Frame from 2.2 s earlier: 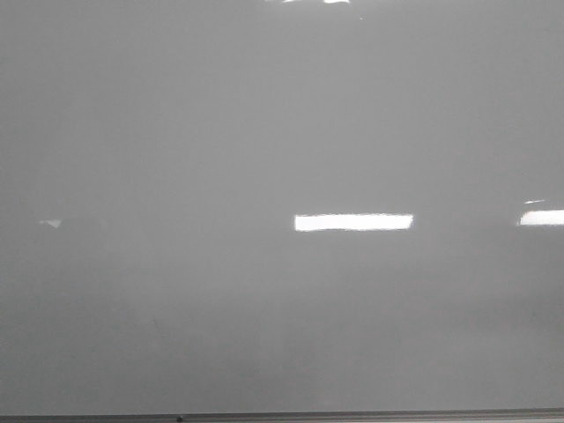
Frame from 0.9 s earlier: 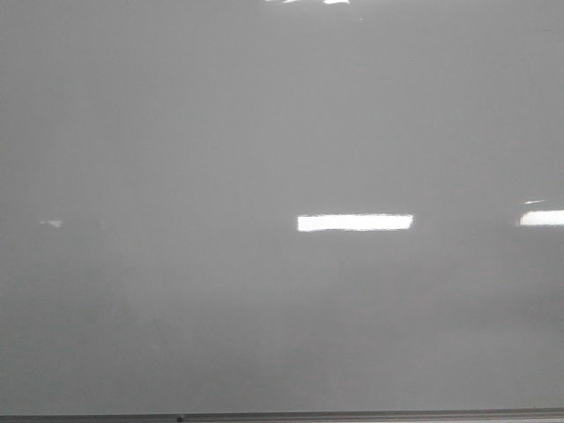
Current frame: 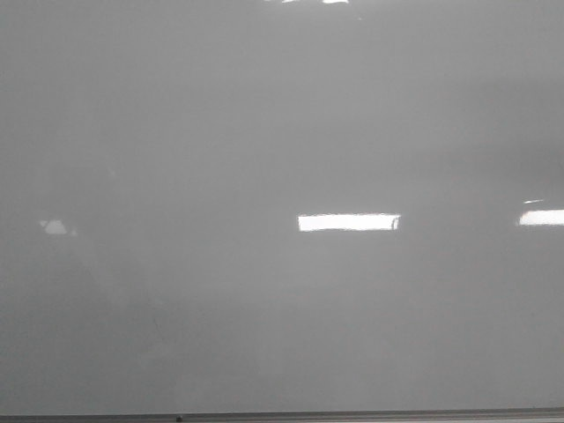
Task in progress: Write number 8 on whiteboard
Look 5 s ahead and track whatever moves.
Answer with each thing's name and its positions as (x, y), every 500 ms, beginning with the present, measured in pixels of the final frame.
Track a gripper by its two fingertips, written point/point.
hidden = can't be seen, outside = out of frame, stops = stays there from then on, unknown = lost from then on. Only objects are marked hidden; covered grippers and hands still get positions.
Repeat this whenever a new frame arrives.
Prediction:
whiteboard marker with taped red magnet: hidden hidden hidden hidden hidden (4, 58) (66, 90) (125, 120) (130, 123) (158, 109) (265, 100)
robot's left gripper: outside outside outside outside outside outside (52, 191)/(49, 201) (122, 203)/(113, 217) (121, 203)/(112, 217) (144, 176)/(121, 228) (100, 141)/(105, 170)
robot's right gripper: outside outside outside outside outside outside outside (290, 73)/(318, 59) (125, 126)/(170, 109) (135, 128)/(155, 121) (346, 94)/(356, 90)

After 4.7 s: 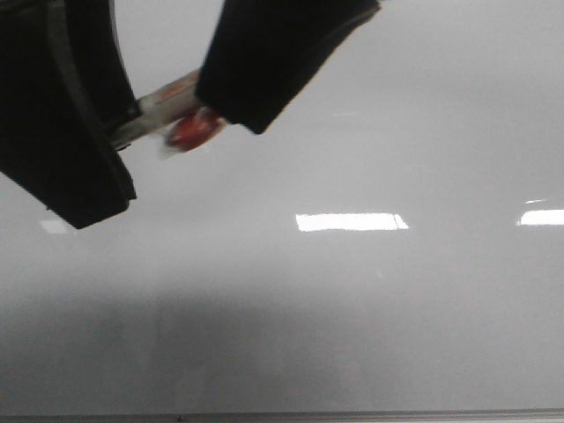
whiteboard marker with taped red magnet: (181, 98) (334, 102) (277, 92) (234, 173) (295, 250) (220, 240) (280, 138) (223, 114) (173, 105) (70, 123) (46, 106)
robot's left gripper: (154, 167)/(144, 224) outside outside outside outside outside outside outside outside (58, 160)/(45, 214) (57, 173)/(52, 198)
robot's right gripper: (195, 101)/(211, 97) (367, 99)/(380, 98) (296, 90)/(312, 91) (252, 180)/(267, 180) (319, 263)/(335, 261) (230, 251)/(247, 248) (314, 129)/(330, 130) (237, 97)/(253, 98) (199, 104)/(201, 88) (85, 129)/(89, 106) (54, 113)/(63, 90)

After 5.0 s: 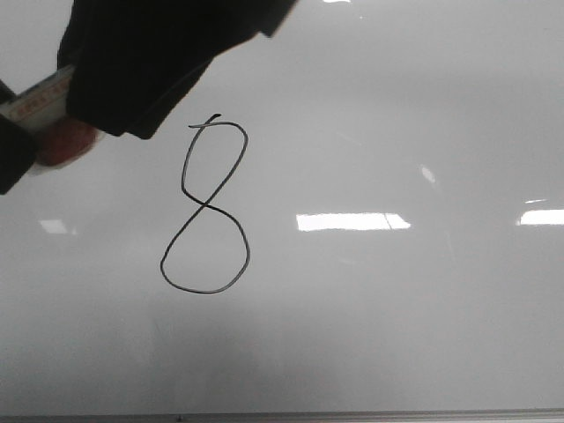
whiteboard marker with taped red magnet: (46, 106) (61, 119) (70, 126) hidden hidden hidden hidden hidden hidden hidden hidden
robot's left gripper: (58, 172)/(52, 197) (58, 179)/(55, 194) (27, 201)/(37, 202) outside outside outside outside outside outside outside outside
robot's right gripper: (54, 113)/(63, 91) (23, 126)/(62, 70) (353, 20)/(375, 10) outside outside stops

